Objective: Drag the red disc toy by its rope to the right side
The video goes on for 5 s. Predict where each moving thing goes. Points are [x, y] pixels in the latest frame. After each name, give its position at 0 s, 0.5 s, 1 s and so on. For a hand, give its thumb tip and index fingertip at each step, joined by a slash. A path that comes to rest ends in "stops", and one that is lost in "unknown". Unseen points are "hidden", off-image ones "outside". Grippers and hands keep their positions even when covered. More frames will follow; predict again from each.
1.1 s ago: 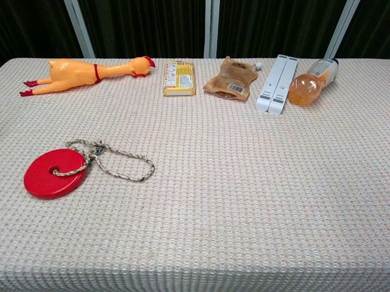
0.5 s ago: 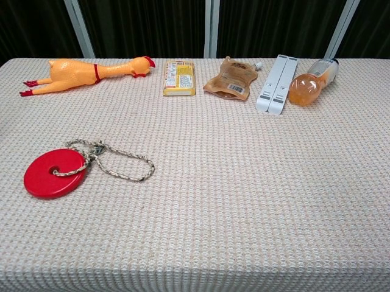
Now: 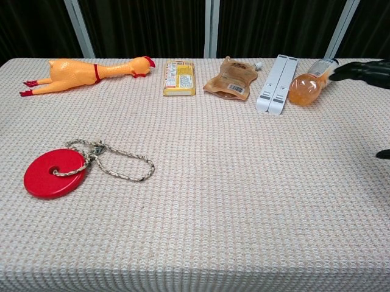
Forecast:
red disc toy with rope: [55, 173] [55, 173] [55, 173] [55, 173] [55, 173] [55, 173] [55, 173] [55, 173] [57, 173] [95, 168] [182, 158]
five-fingered robot hand: [377, 155]/[330, 78] [264, 159]/[201, 104] [207, 177]/[143, 136] [193, 193]/[132, 159] [191, 198]/[133, 167] [190, 189]/[136, 160] [187, 177]/[141, 154] [181, 165]/[152, 155] [184, 145]/[176, 149] [233, 123]/[233, 131] [341, 114]/[337, 122]

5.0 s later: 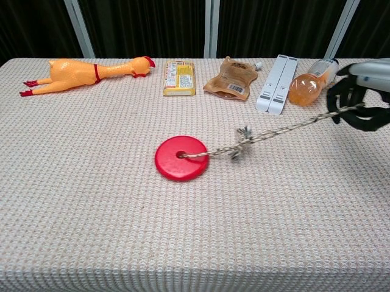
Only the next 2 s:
red disc toy with rope: [182, 158] [309, 157] [380, 158] stops
five-fingered robot hand: [341, 114]/[337, 122] outside outside outside [373, 142]/[339, 63]

